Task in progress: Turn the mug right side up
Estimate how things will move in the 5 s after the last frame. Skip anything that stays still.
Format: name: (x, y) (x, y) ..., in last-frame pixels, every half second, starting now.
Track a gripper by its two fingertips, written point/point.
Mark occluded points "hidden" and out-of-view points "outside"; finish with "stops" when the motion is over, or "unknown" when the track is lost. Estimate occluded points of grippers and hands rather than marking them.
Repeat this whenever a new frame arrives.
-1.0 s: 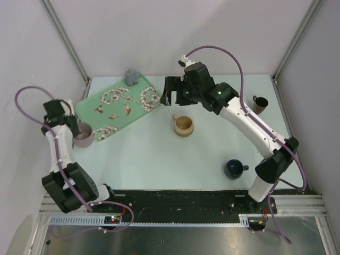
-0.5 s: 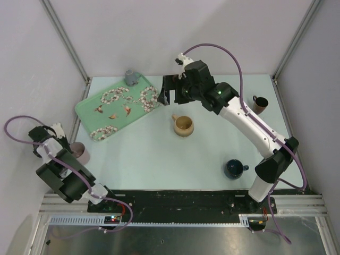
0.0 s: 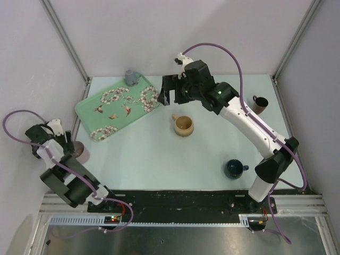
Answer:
grey-blue mug: (132, 78) (132, 78) (132, 78) (132, 78) hidden (121, 89) (118, 91) (118, 91) (118, 92) stops
robot's left gripper: (57, 154)/(72, 150) (80, 107)/(98, 112) (113, 68)/(128, 73) (120, 57)/(133, 65) (128, 69)/(136, 80) (127, 79)/(133, 89) (126, 89)/(132, 99) (121, 65)/(128, 78) (123, 84)/(126, 92) (121, 87)/(122, 89) (124, 86)/(124, 86)
robot's right gripper: (158, 100)/(176, 96) (166, 103)/(183, 100) (175, 110)/(193, 108) (171, 115)/(190, 111) (176, 116)/(195, 110) stops

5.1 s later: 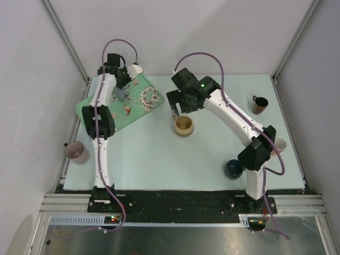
grey-blue mug: (121, 92) (129, 76) (140, 73) (142, 77) (149, 90) (133, 117) hidden hidden (131, 165) stops
robot's left gripper: (125, 85)/(125, 85) (131, 66)/(131, 67) (141, 62)/(141, 62) (145, 67)/(145, 67) (134, 66)/(146, 71) (79, 75)/(99, 74) (74, 87)/(95, 86) (75, 92)/(96, 91) (79, 98)/(99, 97) (101, 127)/(120, 128) (90, 136)/(111, 135)
robot's right gripper: (178, 115)/(196, 109) (169, 99)/(187, 98) (148, 80)/(160, 84) (146, 78)/(152, 80) (150, 86)/(151, 86) (132, 155)/(132, 154) (136, 169)/(136, 169) (132, 177)/(132, 161) (148, 134)/(159, 116) (241, 123)/(261, 128) (247, 137)/(265, 145)

